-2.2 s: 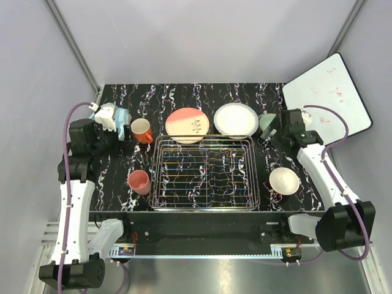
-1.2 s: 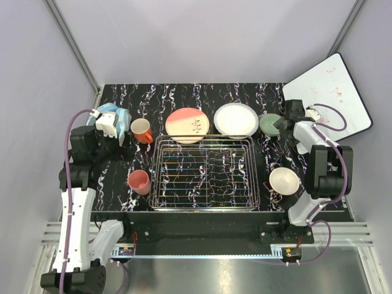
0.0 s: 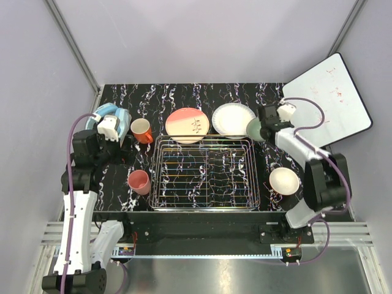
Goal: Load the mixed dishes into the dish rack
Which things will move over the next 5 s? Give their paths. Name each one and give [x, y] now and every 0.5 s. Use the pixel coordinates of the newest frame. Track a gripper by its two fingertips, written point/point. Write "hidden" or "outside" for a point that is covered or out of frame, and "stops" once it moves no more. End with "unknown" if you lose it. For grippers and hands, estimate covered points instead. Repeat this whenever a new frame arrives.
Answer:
green bowl: [257, 129] [252, 132] [249, 135] hidden [236, 144] [227, 149] [235, 150] [242, 152] [242, 155] stops
wire dish rack: [205, 173] [201, 174] [200, 175] [200, 175] [197, 176] [194, 179] [203, 177] [210, 175] stops
pink cup: [139, 182] [137, 182] [136, 183] [136, 183] [134, 183] [130, 184] [133, 184] stops
robot's left gripper: [115, 147]/[137, 150] [115, 147]/[137, 151] [118, 151]/[139, 155] [118, 151]/[139, 157] [118, 153]/[139, 158] [118, 153]/[139, 158] [122, 154]/[142, 160] [125, 153]/[145, 160] [129, 153]/[148, 160] [130, 151]/[149, 158] [130, 149]/[149, 157]
robot's right gripper: [273, 134]/[274, 134] [286, 135]/[287, 136] [259, 144]/[260, 144] [253, 140]/[254, 140] [240, 144]/[241, 144] [233, 150]/[234, 151] [247, 152]/[248, 152] [246, 156]/[254, 158] [240, 152]/[256, 158] [271, 162]/[282, 178] [270, 174]/[279, 189]

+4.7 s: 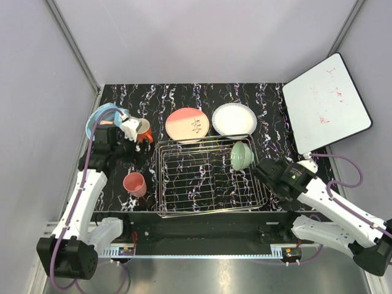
orange bowl with white inside: hidden [284, 181] [284, 181] [284, 181] [283, 168] [279, 158] stops
robot's right gripper: [269, 173]/[280, 188] [277, 172]/[286, 186] [278, 168]/[288, 180] [275, 169]/[279, 174] [275, 159]/[276, 160] [266, 144]/[273, 151] [270, 125]/[282, 137] [280, 162]/[292, 175] [280, 165]/[290, 177] [284, 168]/[288, 174] [287, 167]/[287, 167]

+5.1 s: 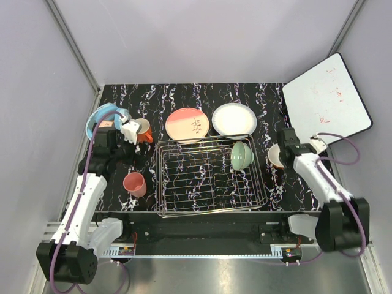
orange bowl with white inside: [281, 156] [293, 148] [275, 148] hidden hidden [236, 178] [226, 170] [227, 181] [230, 187] stops
robot's left gripper: [129, 149]/[148, 158] [130, 151]/[149, 159] [130, 149]/[149, 157] [128, 149]/[147, 157] [134, 146]/[152, 154] [140, 143]/[157, 152] [142, 141]/[160, 152] [165, 142]/[179, 160] [181, 162]/[185, 187] [209, 172]/[209, 199] [241, 175]/[248, 197]
robot's right gripper: [293, 166]/[293, 166] [306, 158]/[306, 158] [293, 152]/[293, 152] [269, 143]/[269, 143] [254, 161]/[254, 161] [252, 174]/[252, 174] [242, 167]/[242, 167] [246, 184]/[246, 184] [236, 185]/[248, 185] [242, 150]/[261, 159] [280, 151]/[291, 164]

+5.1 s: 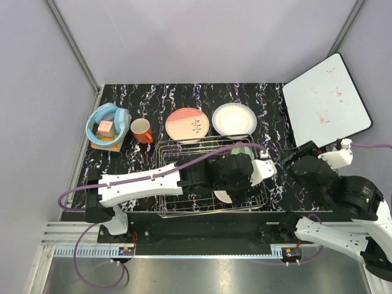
orange bowl with white inside: [229, 189] [229, 189] [230, 187] [240, 178] [254, 169] [250, 167] [257, 164] [251, 180] [256, 185] [247, 185] [248, 187]
robot's left gripper: [242, 177]/[249, 196] [239, 185]/[250, 201] [240, 189]/[246, 196] [253, 185]/[253, 185] [269, 180]/[269, 180] [261, 175]/[261, 175] [268, 160]/[268, 160] [262, 174]/[262, 174] [262, 178]/[262, 178] [251, 177]/[253, 175] [248, 181]/[264, 171]
robot's right gripper: [280, 151]/[291, 164] [288, 152]/[298, 165] [301, 153]/[308, 167] [303, 154]/[309, 167] [302, 154]/[308, 167] [299, 154]/[306, 166] [298, 154]/[305, 166] [302, 155]/[308, 167] [306, 158]/[311, 170] stops

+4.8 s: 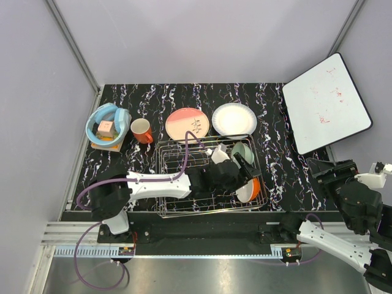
white plate: [234, 121] [234, 121] [234, 121] [234, 121] [234, 121] [234, 121] [234, 121] [233, 120] [233, 119] [237, 118] [244, 112]
robot's left gripper: [247, 182]/[260, 173] [254, 171]/[272, 163] [218, 114]/[237, 114] [135, 85]/[156, 91] [131, 114]/[151, 119] [132, 120]/[151, 126] [139, 140]/[157, 144] [149, 160]/[165, 168] [151, 165]/[167, 173] [155, 161]/[168, 171] [160, 160]/[165, 164]
robot's right gripper: [306, 158]/[311, 170] [301, 159]/[307, 171] [274, 145]/[290, 156] [265, 86]/[279, 99] [249, 108]/[262, 118] [249, 117]/[260, 126] [246, 118]/[253, 125] [245, 122]/[247, 125] [245, 122]/[247, 125] [251, 118]/[253, 120] [258, 115]/[260, 116]

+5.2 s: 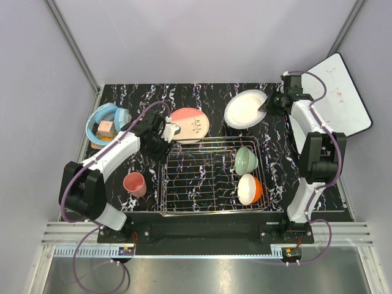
green bowl: [246, 161] [249, 166] [251, 169] stops
orange bowl with white inside: [250, 189] [251, 195] stops
white plate: [246, 109] [245, 105] [243, 117] [240, 119] [237, 122] [233, 132] [228, 139] stops
robot's left gripper: [160, 160]/[165, 164] [164, 159]/[168, 163] [165, 159]/[169, 162] [166, 157]/[169, 159] [168, 152]/[171, 153] stops
robot's right gripper: [260, 109]/[262, 110] [258, 100]/[260, 100] [255, 113]/[257, 111] [254, 111]/[256, 109] [250, 114]/[252, 111] [245, 122]/[246, 120] [237, 130]/[238, 128] [238, 134]/[239, 132] [245, 141]/[246, 138] [245, 140]/[247, 138] [244, 136]/[245, 134]

